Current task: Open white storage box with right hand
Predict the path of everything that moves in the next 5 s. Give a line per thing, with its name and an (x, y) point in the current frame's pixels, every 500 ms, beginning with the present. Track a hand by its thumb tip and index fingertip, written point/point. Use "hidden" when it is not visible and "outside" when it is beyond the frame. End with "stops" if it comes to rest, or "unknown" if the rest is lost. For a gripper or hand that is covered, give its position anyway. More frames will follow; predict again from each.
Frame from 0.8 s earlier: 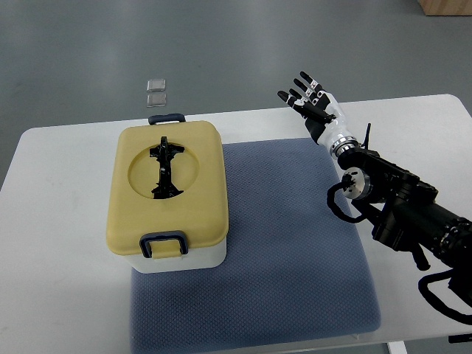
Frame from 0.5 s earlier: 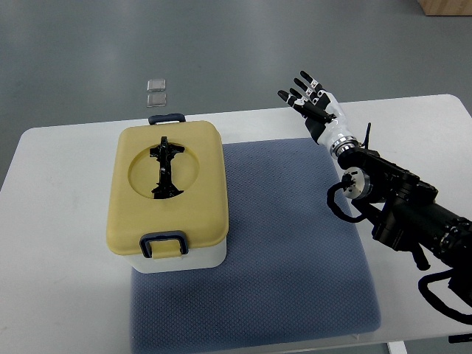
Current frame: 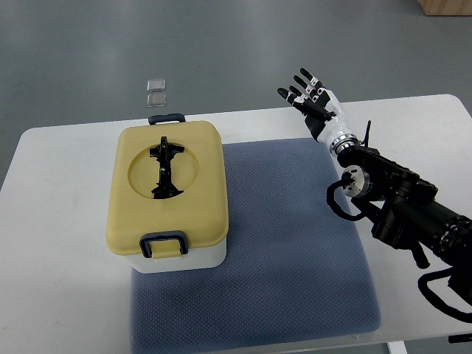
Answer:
yellow lid with black handle: (167, 185) (167, 185) (167, 185) (167, 185) (167, 185) (167, 185) (167, 185) (167, 185) (165, 185) (162, 164) (216, 130)
white and black robot hand: (279, 91)/(302, 70) (283, 88)/(306, 65) (273, 69)/(290, 29) (230, 83)/(206, 25) (200, 114)/(154, 64) (189, 137)/(148, 108) (179, 160)/(142, 153) (176, 165)/(146, 170) (172, 163)/(146, 170) (170, 138)/(145, 145) (229, 101)/(207, 102)

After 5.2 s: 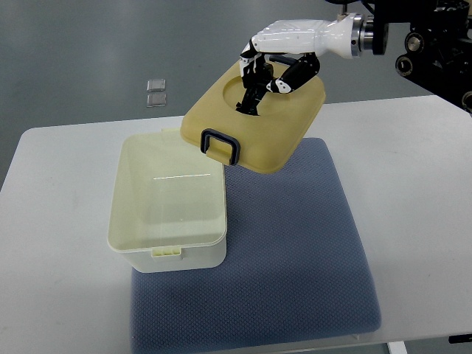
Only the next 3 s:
yellow lid with black handle: (254, 116) (297, 145) (286, 175) (286, 187) (287, 188) stops
white and black robot hand: (268, 87)/(249, 84) (315, 123)/(297, 118) (303, 155)/(285, 151) (303, 161)/(287, 154) (311, 124)/(308, 107) (319, 88)/(330, 60) (324, 66)/(343, 32)

